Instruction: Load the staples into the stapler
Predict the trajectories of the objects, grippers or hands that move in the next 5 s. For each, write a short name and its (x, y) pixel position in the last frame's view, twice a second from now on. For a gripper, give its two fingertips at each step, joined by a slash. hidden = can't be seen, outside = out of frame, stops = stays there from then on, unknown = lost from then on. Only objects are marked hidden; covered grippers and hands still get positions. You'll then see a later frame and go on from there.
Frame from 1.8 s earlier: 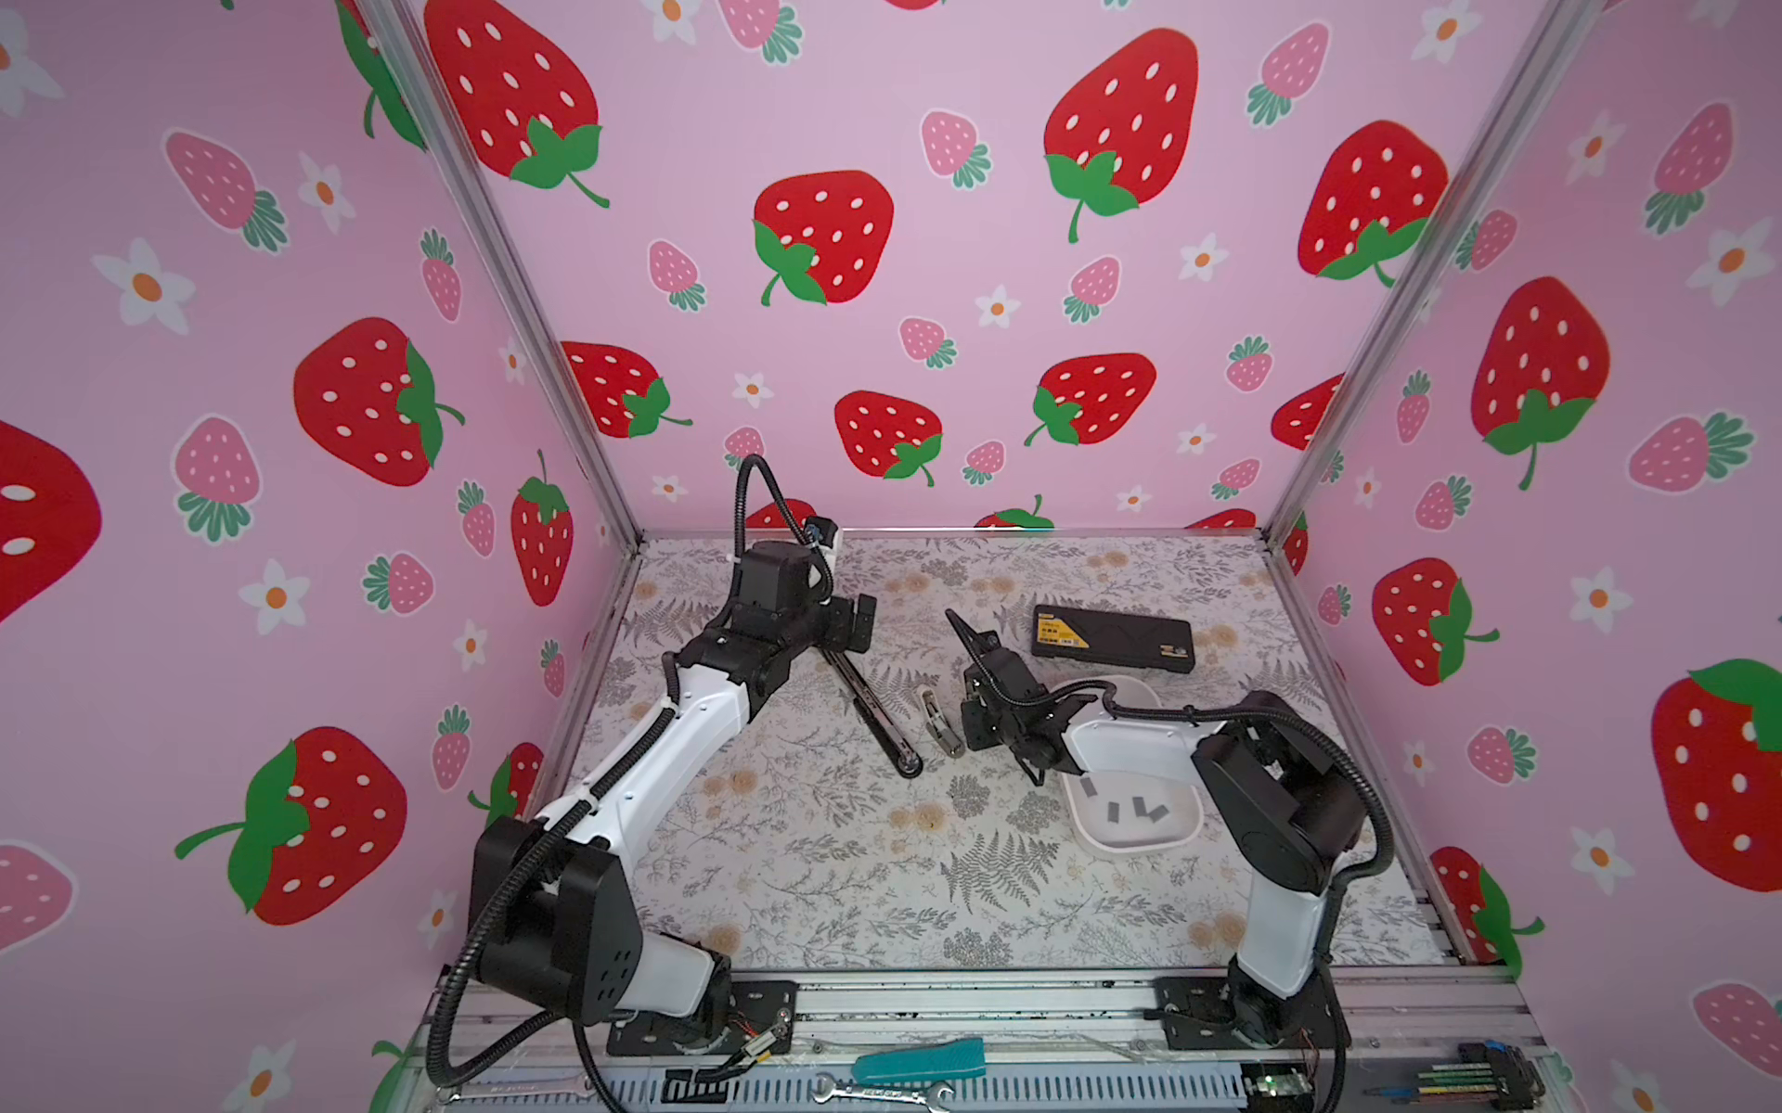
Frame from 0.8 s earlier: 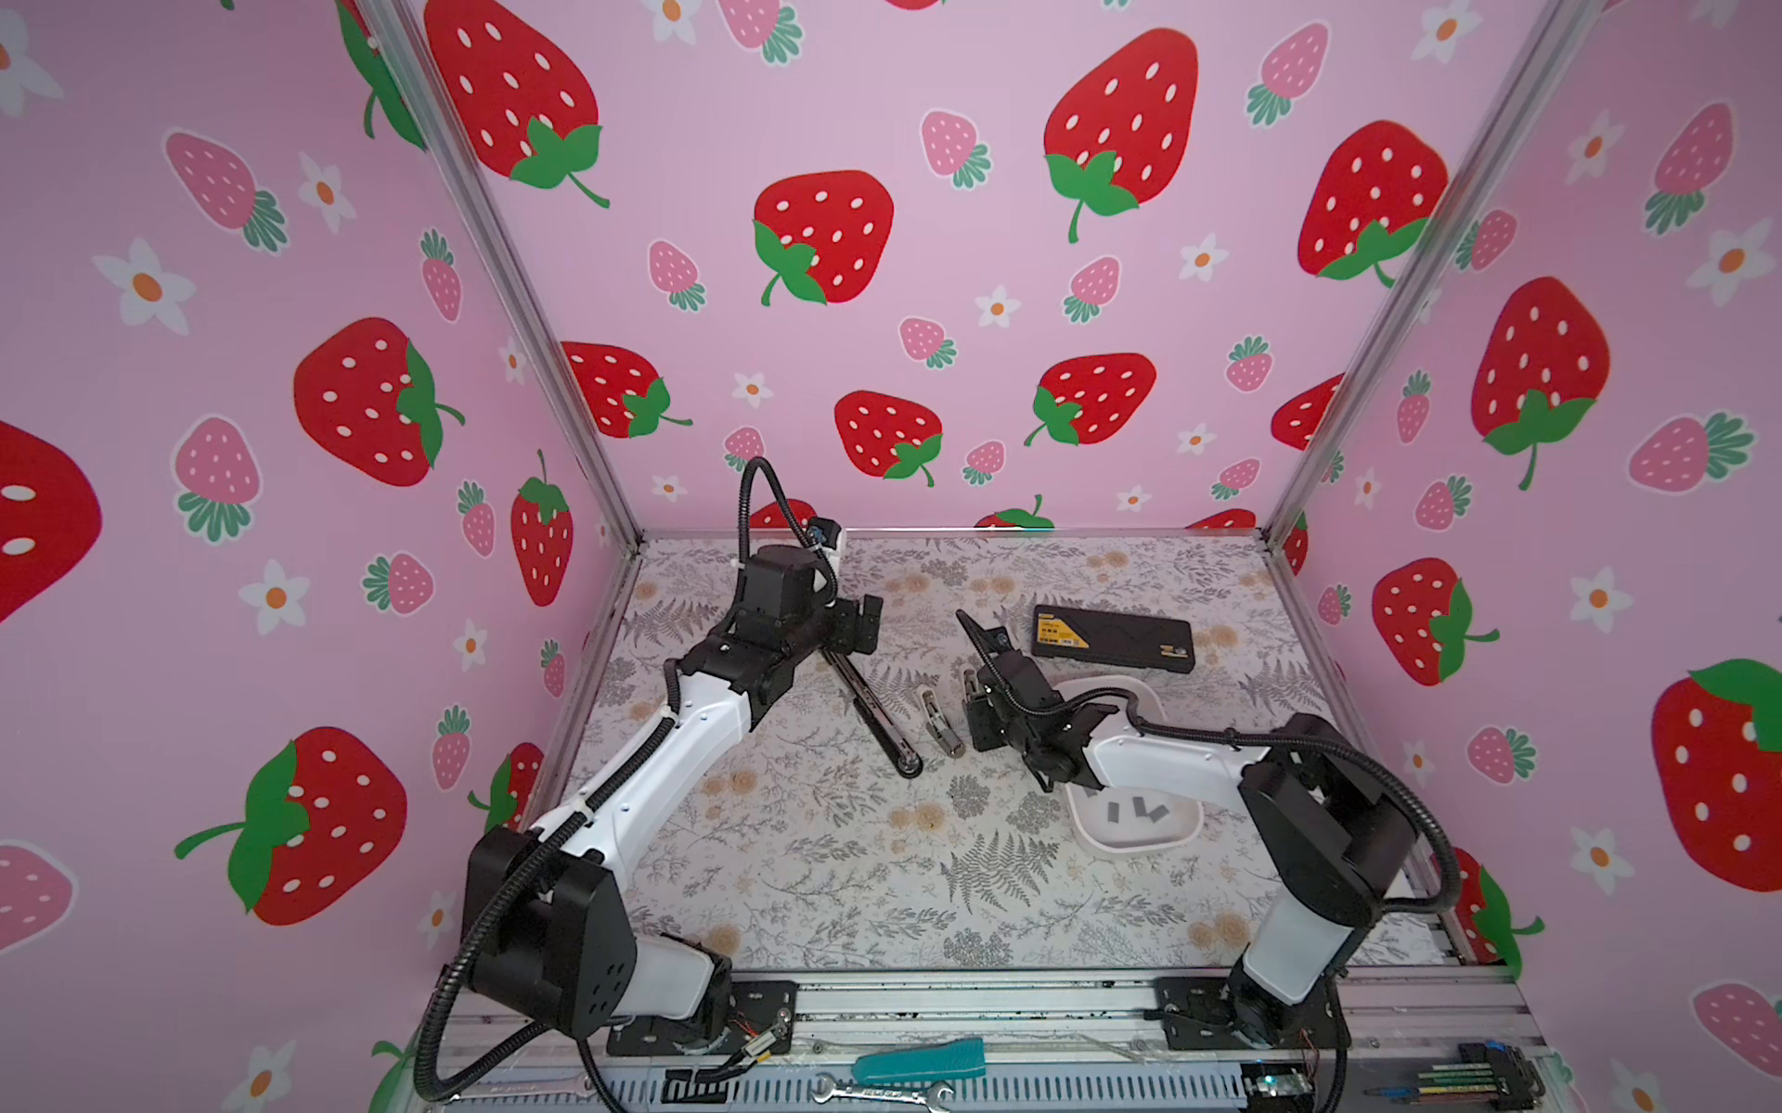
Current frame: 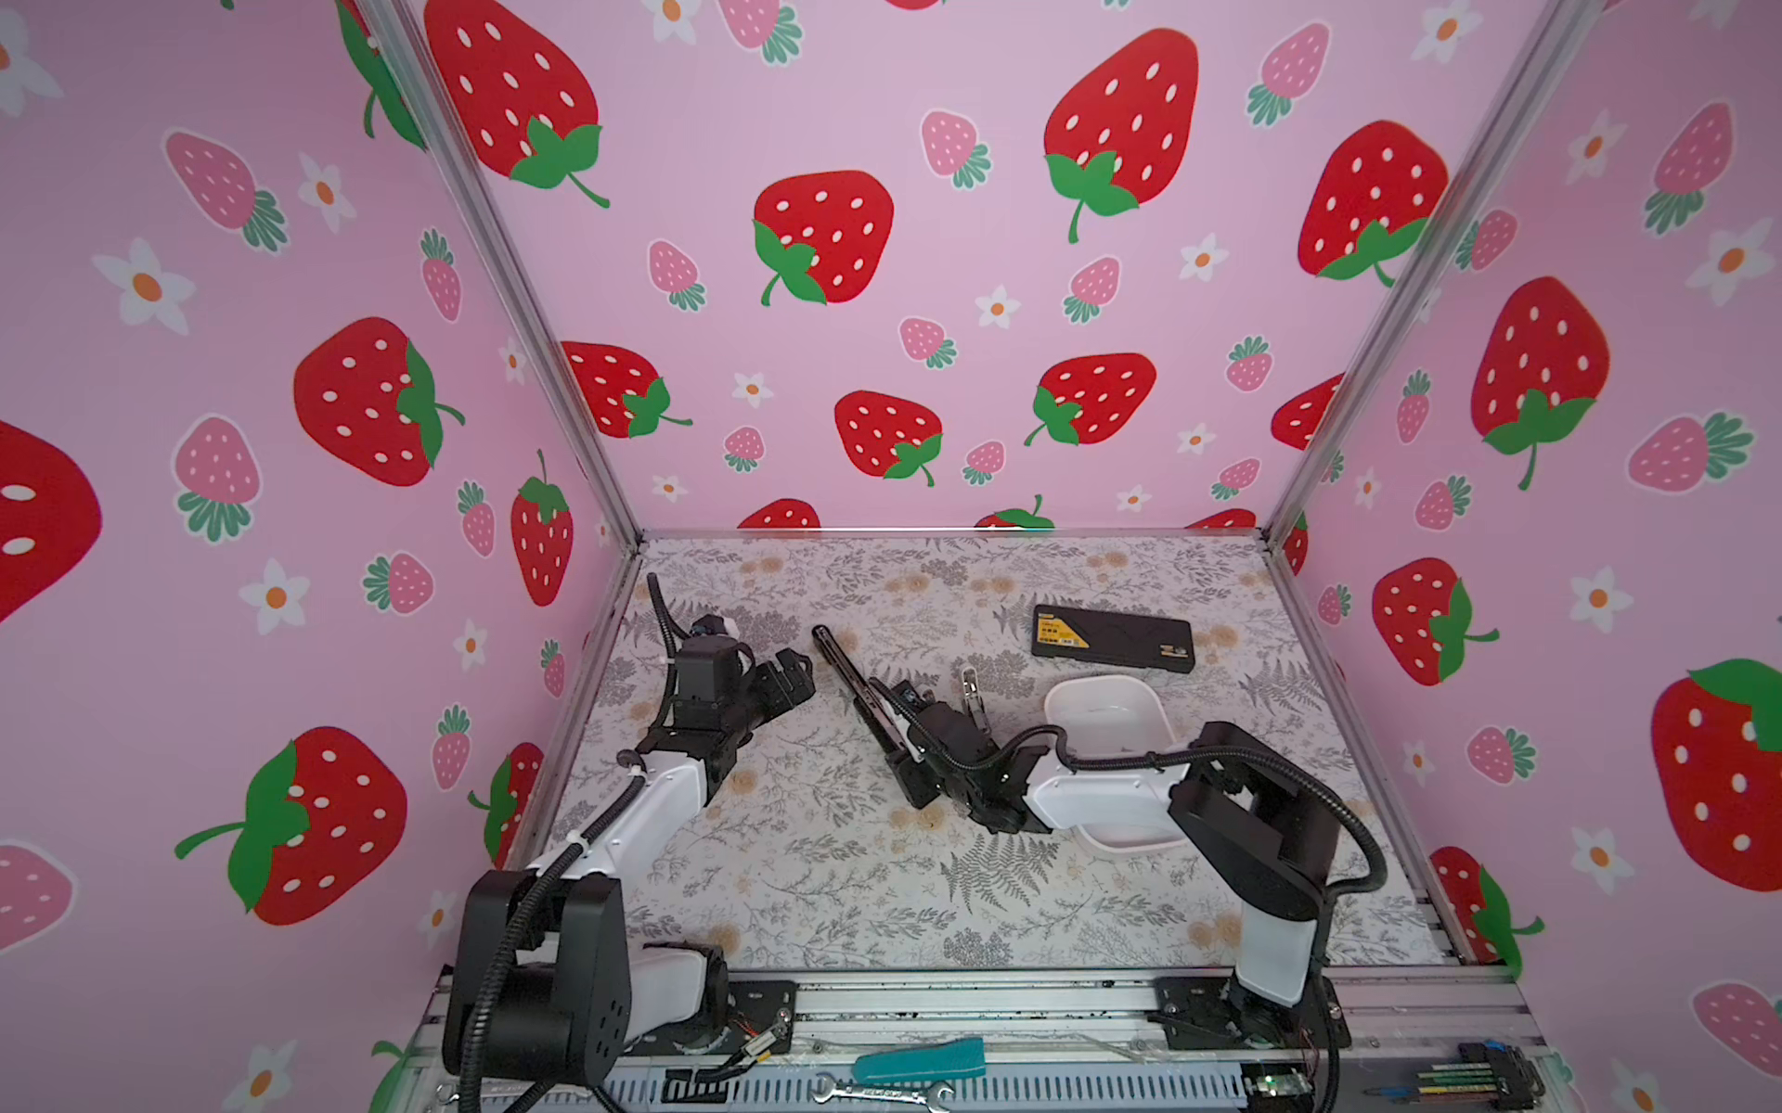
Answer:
large black stapler: (869, 707) (869, 708) (869, 709) (869, 711) (870, 714) (879, 721) (891, 735) stops
left gripper: (813, 687)/(794, 657) (833, 681)/(813, 652) (854, 674)/(832, 648) (857, 658)/(835, 635) (849, 635)/(832, 617) (876, 644)/(856, 630) (913, 681)/(886, 666) (918, 719)/(896, 701) (928, 688)/(890, 667) (919, 700)/(890, 679) (903, 730)/(890, 711)

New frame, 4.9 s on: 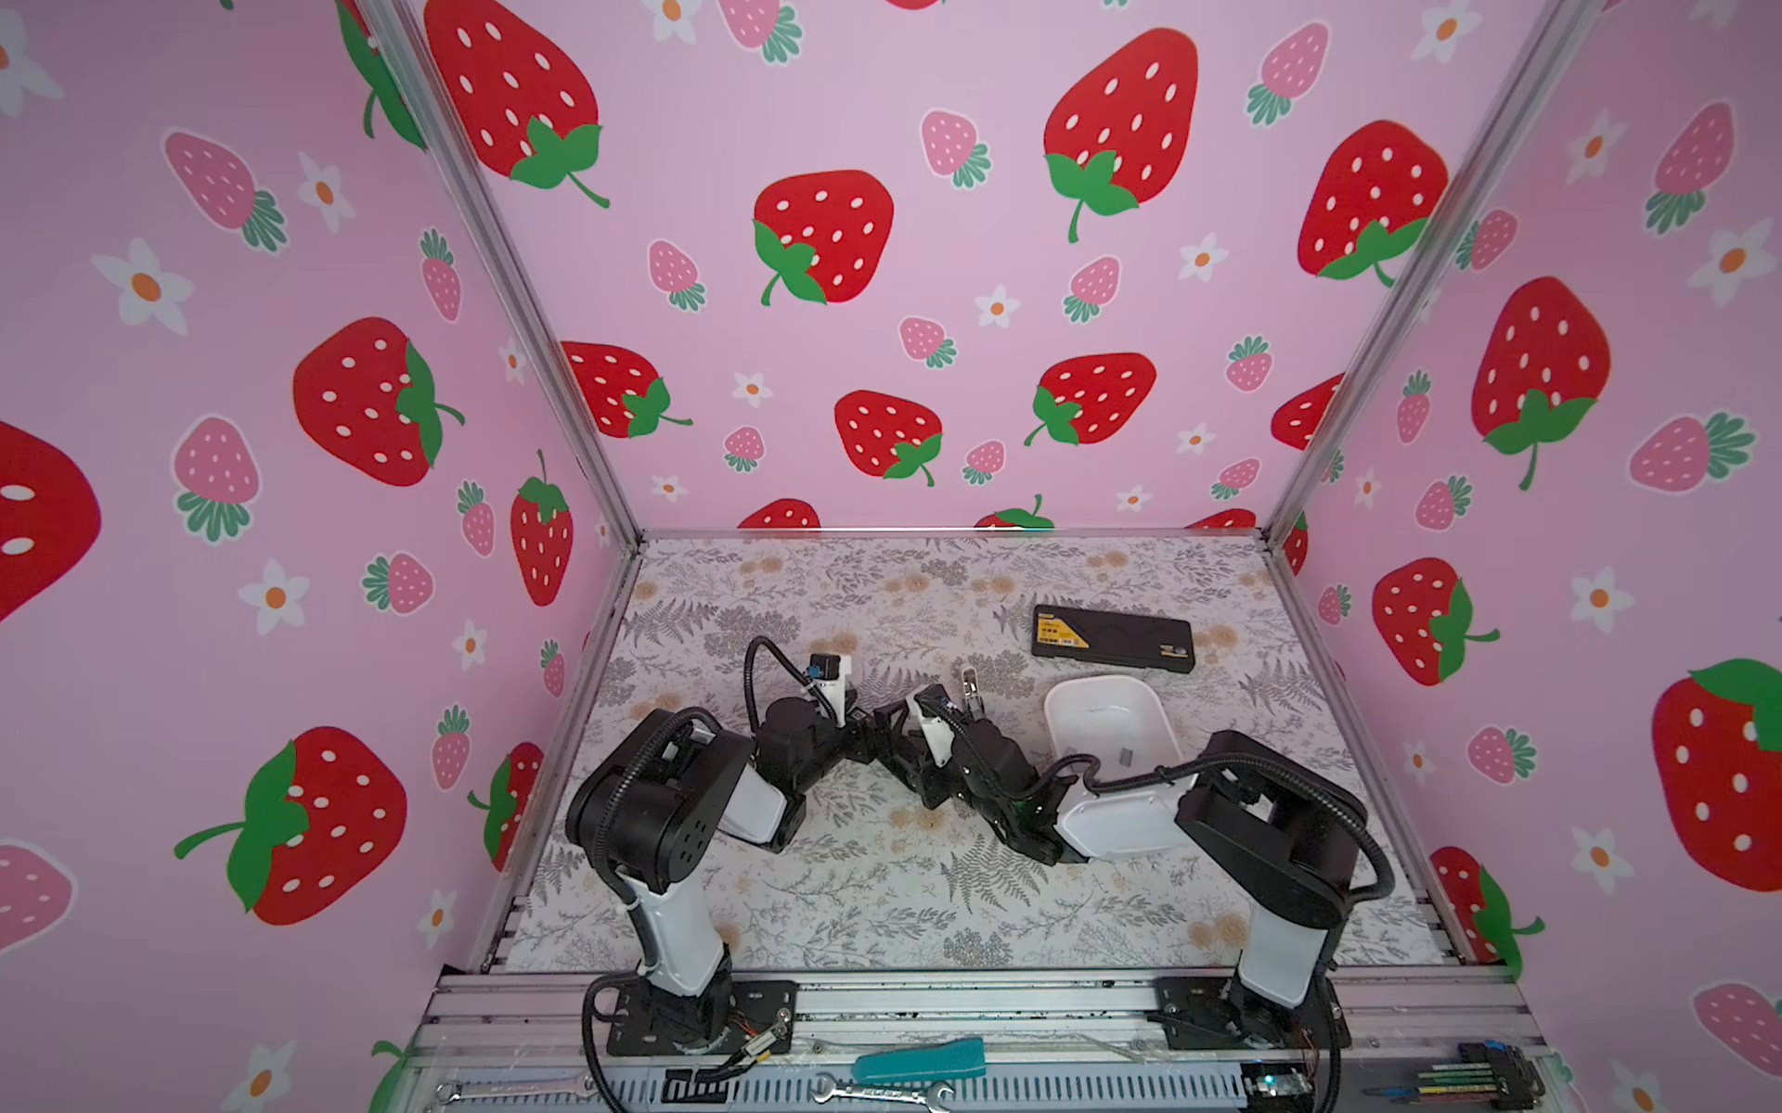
left gripper: (905, 729)/(891, 710) (909, 733)/(895, 714) (909, 726)/(897, 706) (903, 709)/(894, 690) (913, 662)/(901, 645) (905, 661)/(891, 638) (906, 683)/(895, 658) (928, 700)/(917, 681) (939, 721)/(927, 704) stops
right gripper: (897, 760)/(919, 743) (905, 779)/(927, 762) (908, 790)/(932, 774) (907, 789)/(932, 773) (944, 773)/(966, 759) (944, 767)/(966, 754) (941, 760)/(966, 748) (941, 760)/(966, 748) (942, 758)/(967, 747) (953, 739)/(973, 725) (938, 738)/(961, 724)

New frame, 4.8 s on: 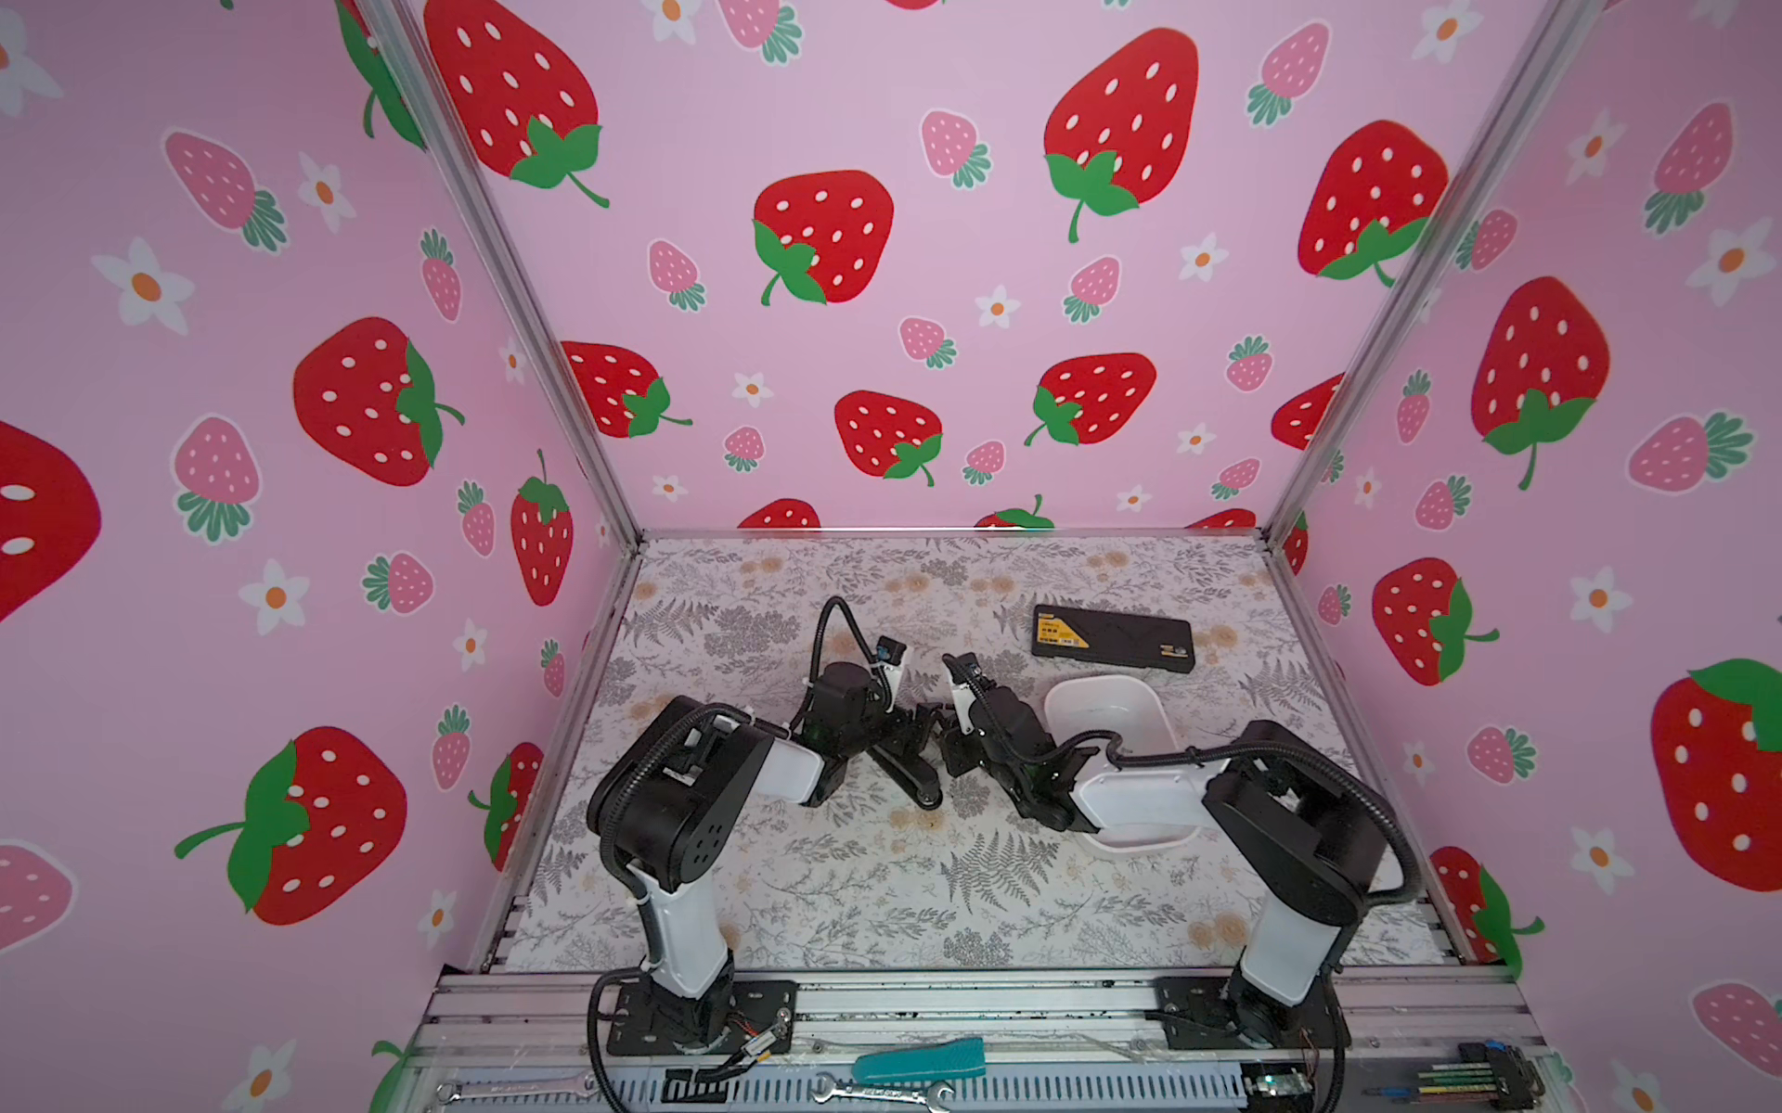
left gripper: (938, 723)/(927, 707) (943, 723)/(932, 707) (940, 715)/(931, 698) (936, 666)/(928, 642) (936, 658)/(927, 633) (956, 677)/(945, 655) (977, 708)/(964, 686) (980, 714)/(966, 692) (977, 715)/(964, 693) (969, 713)/(958, 690) (961, 697)/(953, 672)
right gripper: (936, 732)/(958, 718) (943, 748)/(965, 734) (946, 747)/(968, 733) (969, 746)/(991, 734) (975, 743)/(997, 732) (972, 740)/(994, 729) (972, 740)/(994, 729) (975, 732)/(996, 719) (974, 725)/(995, 711) (969, 723)/(991, 710) (964, 703)/(986, 689)

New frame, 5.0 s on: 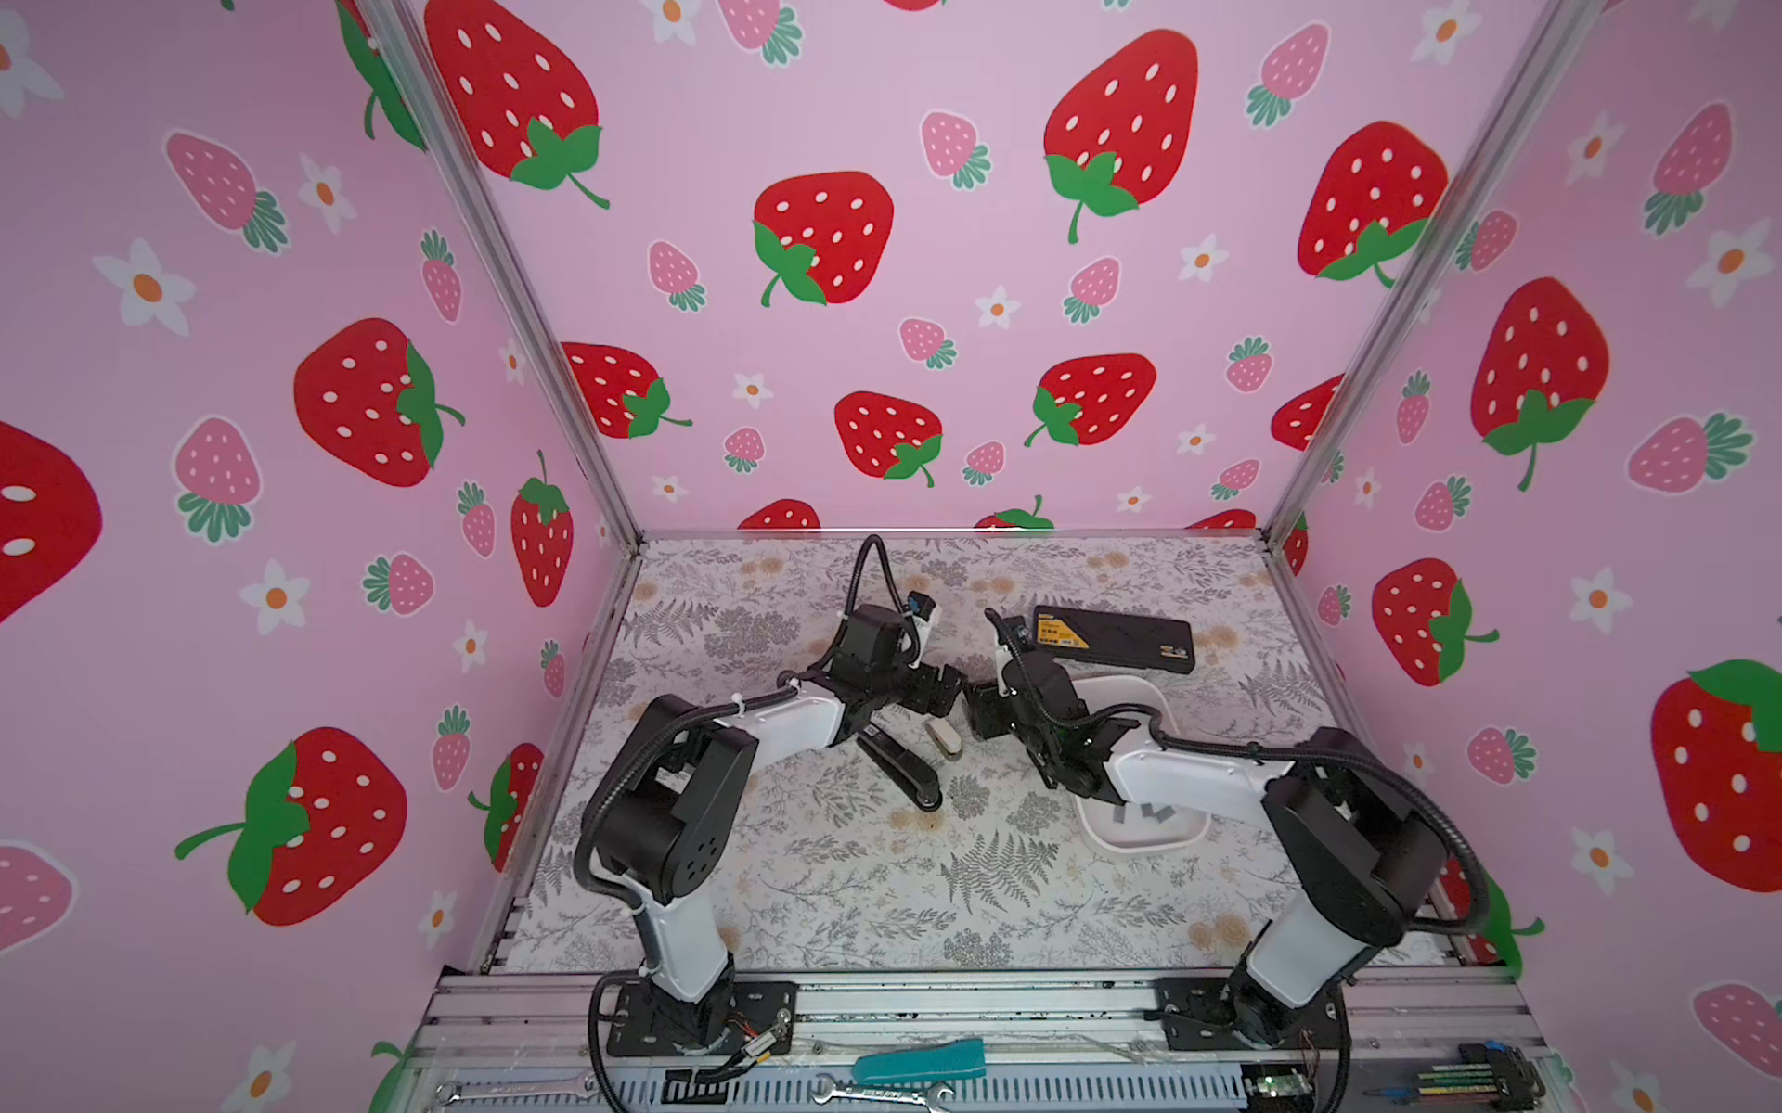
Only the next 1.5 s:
left gripper: (961, 696)/(952, 671) (872, 698)/(856, 671) (790, 701)/(764, 690) (775, 713)/(747, 705)
right gripper: (963, 701)/(986, 687) (1175, 684)/(1197, 655) (1210, 694)/(1237, 656) (1187, 708)/(1208, 671)

